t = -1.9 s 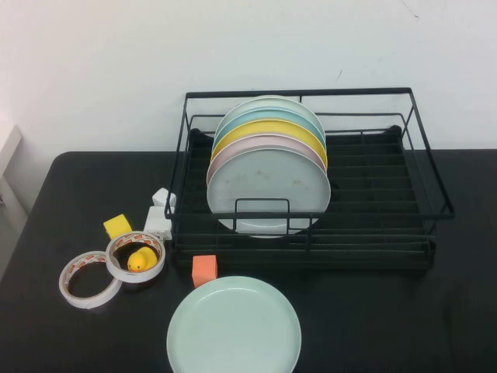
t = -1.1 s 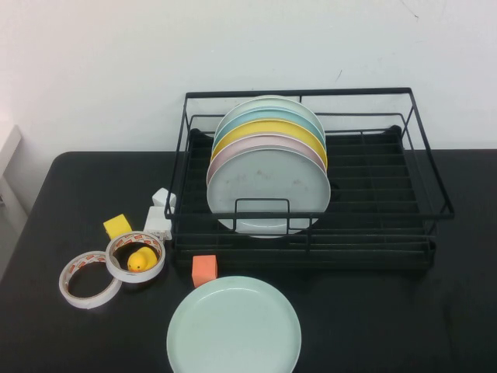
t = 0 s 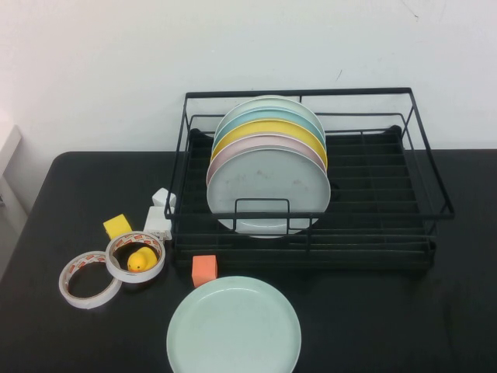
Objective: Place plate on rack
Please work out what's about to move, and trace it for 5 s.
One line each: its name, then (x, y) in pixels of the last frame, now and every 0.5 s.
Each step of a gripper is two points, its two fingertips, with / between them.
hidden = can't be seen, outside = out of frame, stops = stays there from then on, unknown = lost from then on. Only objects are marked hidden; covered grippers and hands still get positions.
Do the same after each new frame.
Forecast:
mint green plate: (234, 339) (234, 339) (234, 339) (234, 339) (234, 339) (234, 339) (244, 343) (258, 343) (285, 323) (334, 299) (384, 275)
robot's left gripper: outside (12, 346)/(12, 346) (33, 331)/(36, 330) (105, 325)/(136, 330) (137, 332)/(165, 333) (155, 343)/(181, 340) (182, 336)/(189, 334) (206, 351)/(207, 351) (221, 296)/(221, 296) (281, 224)/(282, 224) (334, 228)/(334, 229)
robot's right gripper: outside outside outside outside outside outside outside outside outside outside (448, 273)/(468, 256)

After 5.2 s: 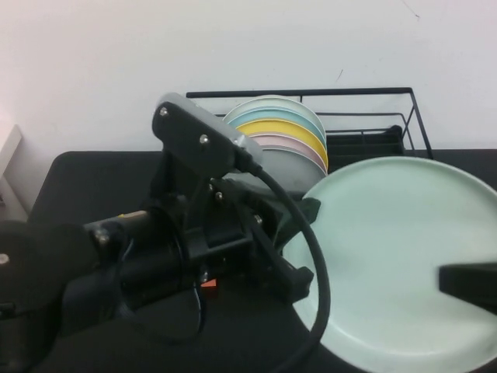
mint green plate: (404, 266) (429, 173) (388, 107) (339, 128) (291, 150) (263, 177) (267, 208) stops
robot's left gripper: (312, 202)/(313, 203) (252, 149)/(306, 172) (82, 203)/(84, 203) (100, 302)/(100, 302) (118, 318)/(118, 318) (116, 317)/(116, 317) (116, 317)/(116, 317) (92, 305)/(92, 305) (80, 300)/(80, 300) stops
robot's right gripper: (440, 268)/(446, 262) (472, 170)/(479, 160) (416, 105)/(419, 93) (300, 105)/(302, 94) (281, 149)/(283, 140) (281, 155)/(283, 147) (285, 143)/(296, 114) (399, 20)/(401, 15) outside outside outside

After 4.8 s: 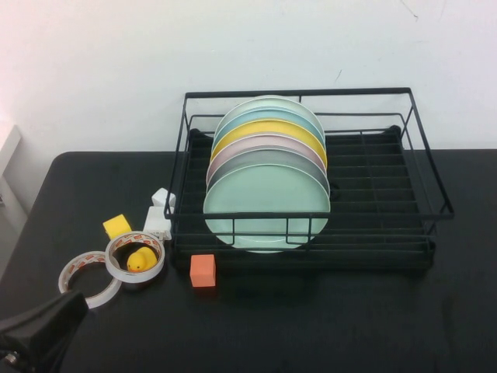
robot's left gripper: (80, 300)/(80, 300) (80, 300)/(80, 300) (81, 300)/(81, 300) (81, 300)/(81, 300) (81, 300)/(81, 300) (81, 300)/(81, 300) (51, 296)/(51, 296) (24, 362)/(24, 362) outside stops

